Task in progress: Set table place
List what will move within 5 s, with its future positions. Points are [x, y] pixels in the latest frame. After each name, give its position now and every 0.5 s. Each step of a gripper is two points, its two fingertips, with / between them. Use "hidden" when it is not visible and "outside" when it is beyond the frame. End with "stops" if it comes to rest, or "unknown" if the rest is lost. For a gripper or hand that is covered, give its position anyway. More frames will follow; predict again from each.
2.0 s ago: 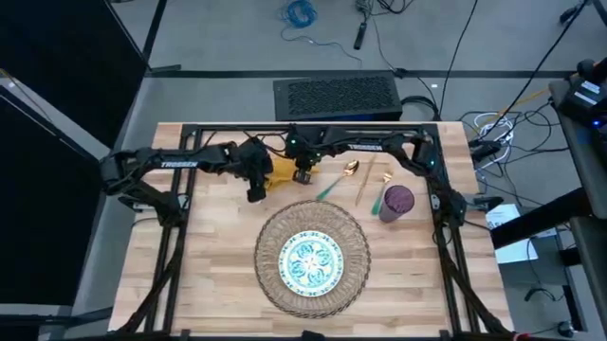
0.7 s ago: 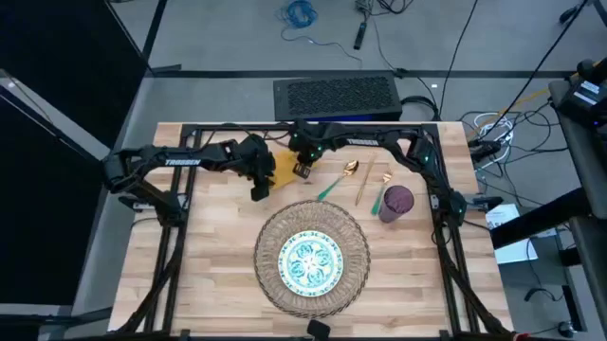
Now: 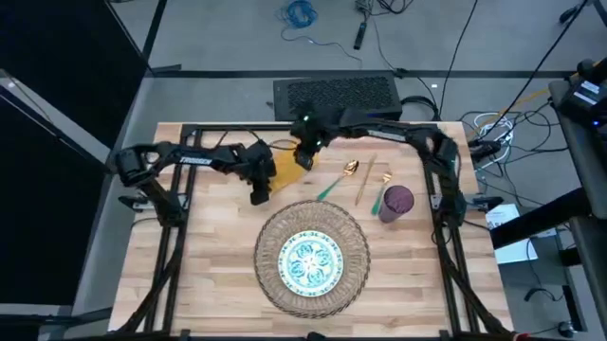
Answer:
yellow cloth napkin: [284, 167] [284, 167] [284, 167] [282, 167] [265, 171] [246, 197] [233, 230] [235, 246] [241, 253] stops
left gripper: [271, 190]/[267, 178] [266, 186]/[260, 173] [277, 175]/[270, 160] [282, 168]/[277, 158] [269, 171]/[266, 166] [255, 196]/[252, 192] [242, 228]/[240, 224] [238, 242]/[237, 239] [240, 250]/[238, 246] [245, 256]/[241, 244] [248, 260]/[230, 241]
right gripper: [295, 152]/[298, 138] [329, 138]/[325, 131] [341, 140]/[338, 131] [350, 144]/[347, 132] [360, 141]/[358, 133] [365, 144]/[363, 137] [364, 151]/[362, 145] [362, 161]/[361, 155] [360, 162]/[359, 156] [356, 159]/[354, 153] [331, 198]/[334, 187]

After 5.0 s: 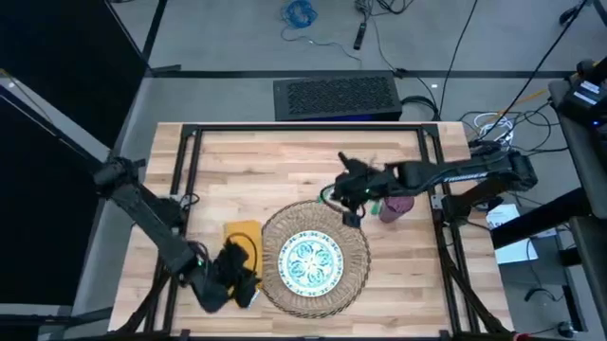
yellow cloth napkin: [243, 256] [243, 256] [243, 256] [243, 256] [243, 256] [240, 253] [237, 250] [236, 250] stops
left gripper: [248, 260]/[230, 241] [252, 265]/[235, 255] [255, 265]/[240, 258] [254, 266]/[243, 260] [253, 266]/[246, 262] [245, 264]/[235, 254] [236, 261]/[224, 247] [225, 260]/[210, 243] [212, 260]/[196, 248] [205, 261]/[196, 254] [201, 263]/[196, 259]
right gripper: [331, 198]/[334, 187] [326, 203]/[330, 192] [326, 205]/[330, 194] [327, 207]/[331, 197] [328, 210]/[332, 199] [328, 204]/[331, 193] [323, 204]/[326, 193] [298, 230]/[301, 219] [268, 258]/[271, 245] [256, 264]/[257, 251] [248, 267]/[249, 254]

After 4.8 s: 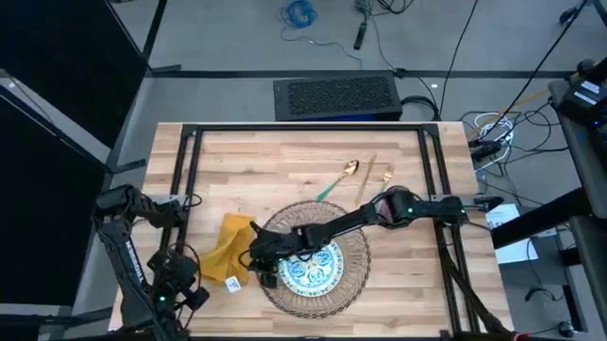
yellow cloth napkin: [231, 250] [231, 250] [231, 250] [234, 250] [236, 248] [240, 246] stops
left gripper: [200, 262]/[195, 259] [202, 264]/[198, 259] [204, 265]/[200, 260] [203, 265]/[198, 260] [201, 264]/[196, 260] [203, 270]/[193, 260] [234, 286]/[228, 276] [247, 278]/[236, 265] [250, 267]/[236, 255] [252, 259]/[238, 250] [246, 254]/[234, 246]
right gripper: [249, 268]/[249, 255] [247, 265]/[248, 252] [246, 262]/[247, 250] [250, 259]/[250, 251] [254, 256]/[254, 250] stops

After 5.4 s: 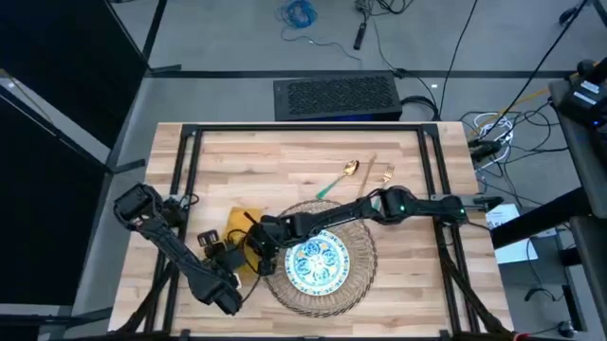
left gripper: [240, 250]/[230, 242] [247, 254]/[234, 243] [249, 251]/[237, 242] [244, 253]/[235, 247] [233, 254]/[225, 247] [224, 250]/[218, 243] [220, 247]/[216, 239] [229, 250]/[222, 241] [239, 247]/[231, 236] [250, 242]/[242, 228] [261, 238]/[253, 221]
right gripper: [253, 253]/[253, 246] [253, 253]/[253, 246] [253, 253]/[253, 246] [255, 252]/[255, 245] [257, 249]/[257, 243] [256, 247]/[256, 239] [258, 242]/[258, 233] [273, 229]/[273, 215] [304, 219]/[304, 204] [340, 210]/[338, 195] [375, 201]/[372, 186]

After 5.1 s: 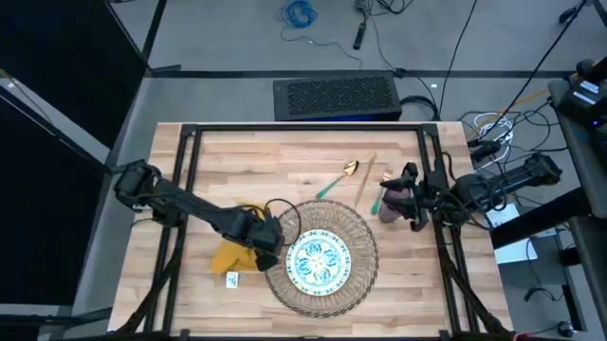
yellow cloth napkin: [243, 239] [243, 238] [243, 238] [244, 235] [247, 230] stops
left gripper: [263, 237]/[255, 220] [259, 237]/[252, 223] [256, 237]/[250, 227] [256, 233]/[251, 225] [258, 226]/[253, 220] [257, 220]/[253, 214] [260, 221]/[256, 214] [265, 226]/[261, 217] [270, 221]/[266, 206] [266, 211]/[260, 194] [243, 201]/[236, 189]
right gripper: [382, 199]/[379, 184] [382, 199]/[379, 183] [381, 198]/[379, 182] [369, 196]/[368, 182] [347, 196]/[348, 186] [325, 208]/[326, 198] [323, 210]/[325, 199] [323, 208]/[325, 198] [324, 209]/[326, 198] [318, 209]/[320, 199] [298, 212]/[300, 202]

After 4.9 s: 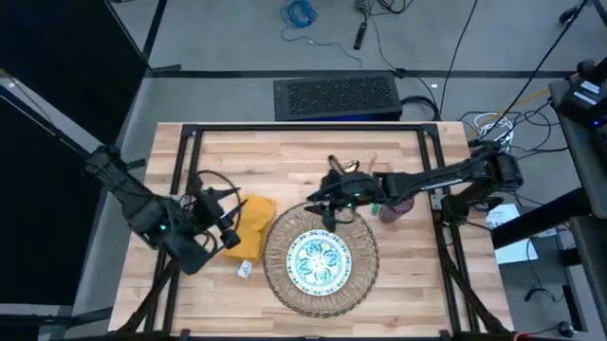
left gripper: [247, 200]/[240, 189] [232, 207]/[224, 195] [227, 218]/[219, 206] [227, 218]/[219, 206] [227, 218]/[219, 206] [227, 218]/[219, 206] [227, 218]/[219, 206] [227, 218]/[219, 206] [227, 218]/[219, 206] [230, 217]/[223, 205] [235, 217]/[228, 205]
right gripper: [304, 208]/[306, 198] [277, 222]/[280, 211] [270, 216]/[273, 206] [271, 210]/[272, 202] [272, 212]/[274, 205] [275, 211]/[277, 204] [276, 213]/[277, 206] [270, 220]/[273, 211] [264, 228]/[268, 217] [264, 234]/[267, 222] [265, 240]/[267, 228]

